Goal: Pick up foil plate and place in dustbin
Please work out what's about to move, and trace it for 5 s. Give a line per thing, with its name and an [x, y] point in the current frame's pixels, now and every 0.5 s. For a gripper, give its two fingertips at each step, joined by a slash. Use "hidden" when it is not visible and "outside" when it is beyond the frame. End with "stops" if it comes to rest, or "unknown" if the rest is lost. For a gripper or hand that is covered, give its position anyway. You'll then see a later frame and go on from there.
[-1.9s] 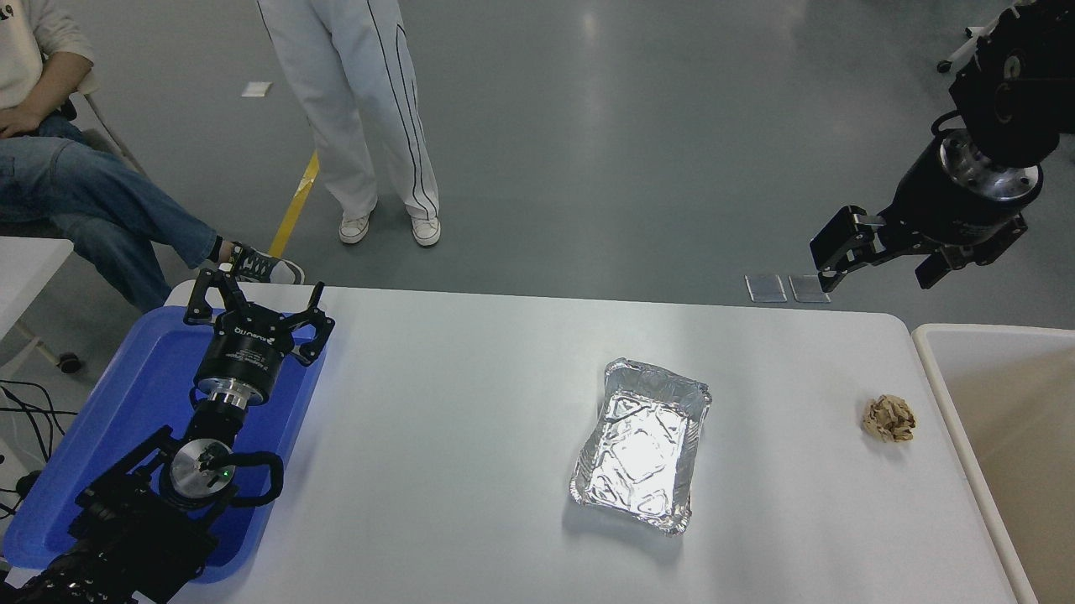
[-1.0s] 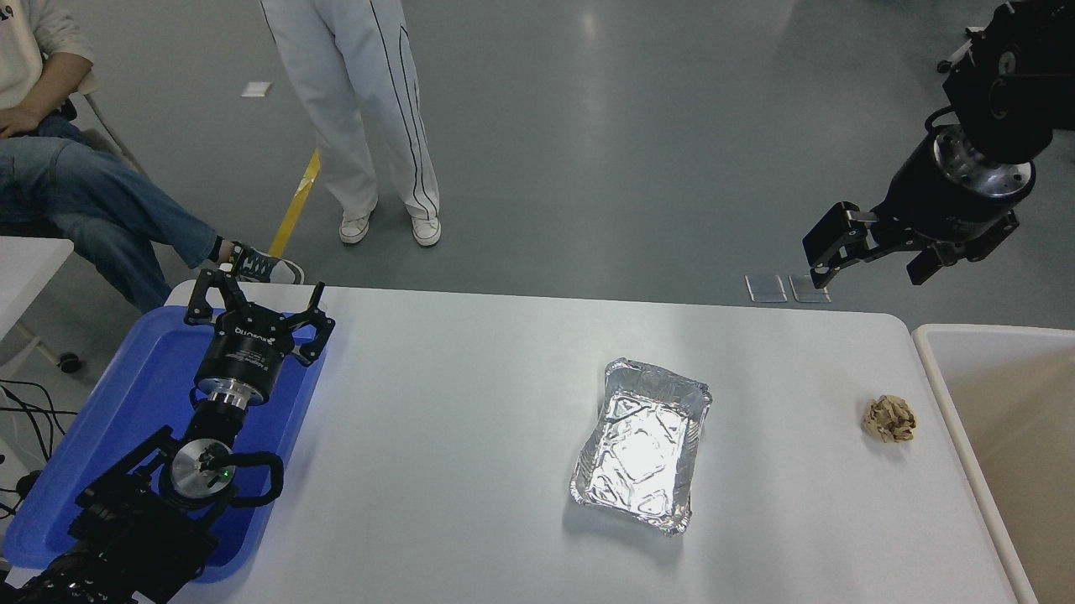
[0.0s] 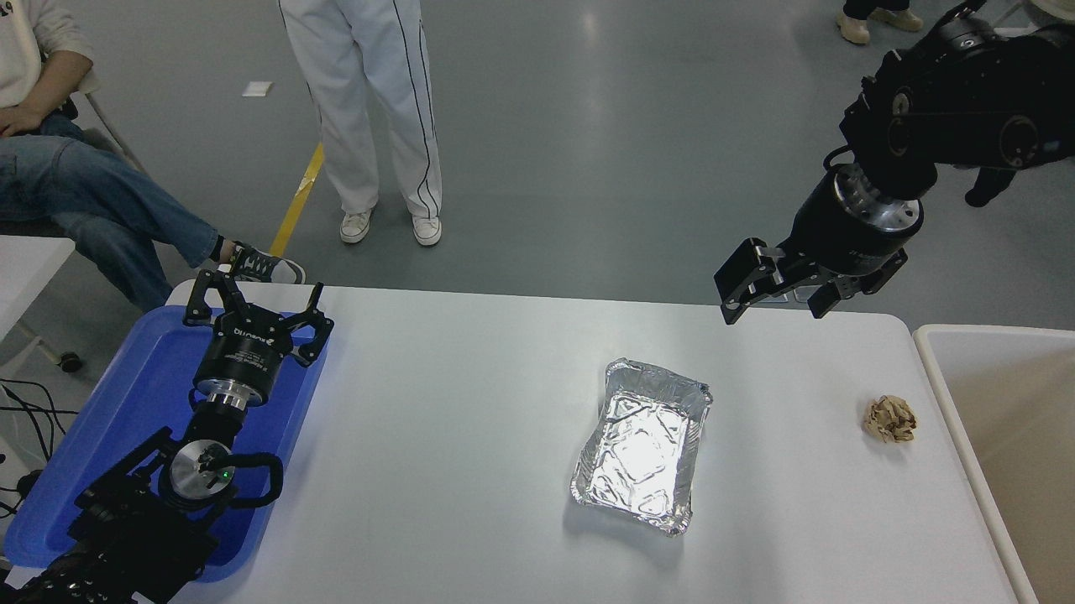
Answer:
robot's right gripper: [733, 314]/[813, 309] [702, 340]/[779, 333] [670, 360]/[741, 351] [661, 375]/[722, 378] [692, 412]/[751, 423] [687, 440]/[746, 455] [667, 450]/[719, 465] [660, 461]/[700, 473] [672, 477]/[680, 480] [674, 491]/[674, 491] [702, 483]/[702, 483]

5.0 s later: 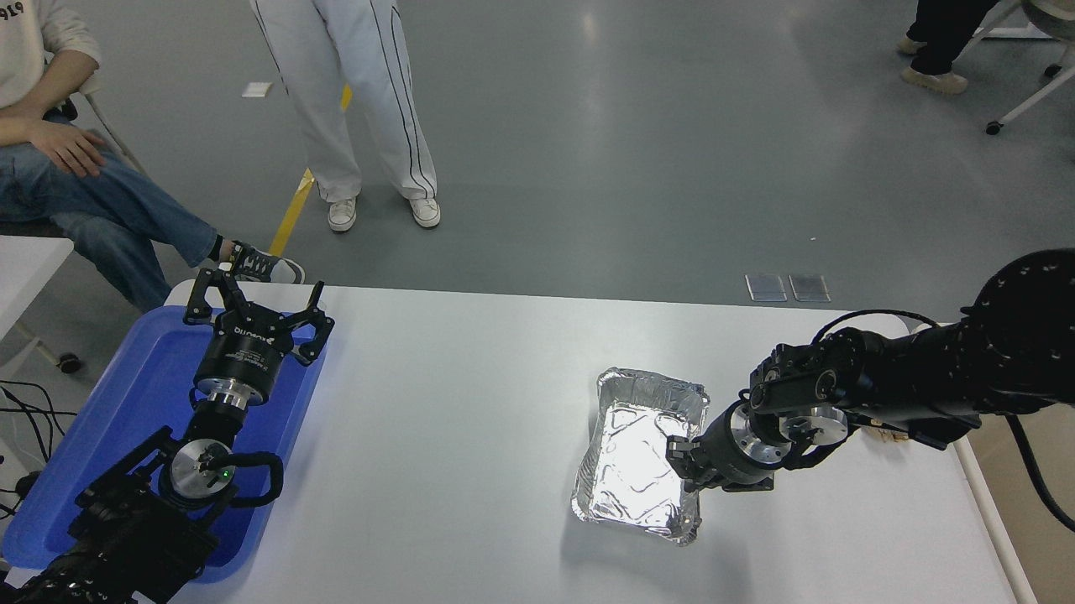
silver foil tray: [642, 455] [698, 413] [732, 350] [764, 281] [798, 245] [892, 251] [1007, 280] [1065, 313] hidden hidden [1073, 411]
robot's right gripper: [700, 484]/[700, 484] [761, 434]/[761, 434] [804, 368]/[804, 368] [848, 283]/[848, 283] [874, 266]/[874, 266] [979, 284]/[979, 284] outside outside outside outside outside

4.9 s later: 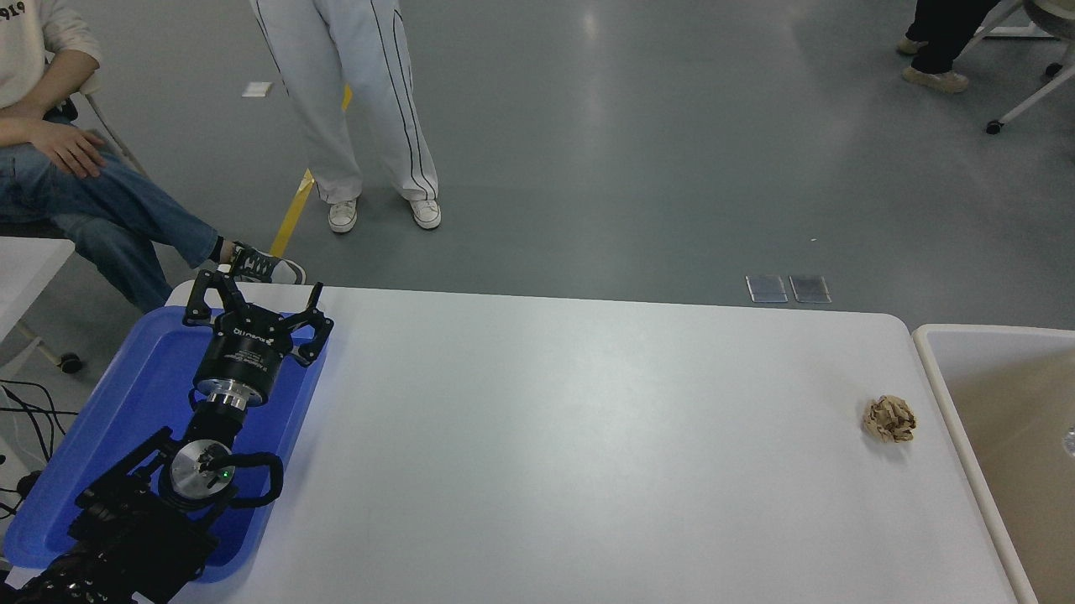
robot's right gripper: outside outside outside outside outside outside outside outside outside [1021, 403]/outside [926, 322]/[1027, 330]

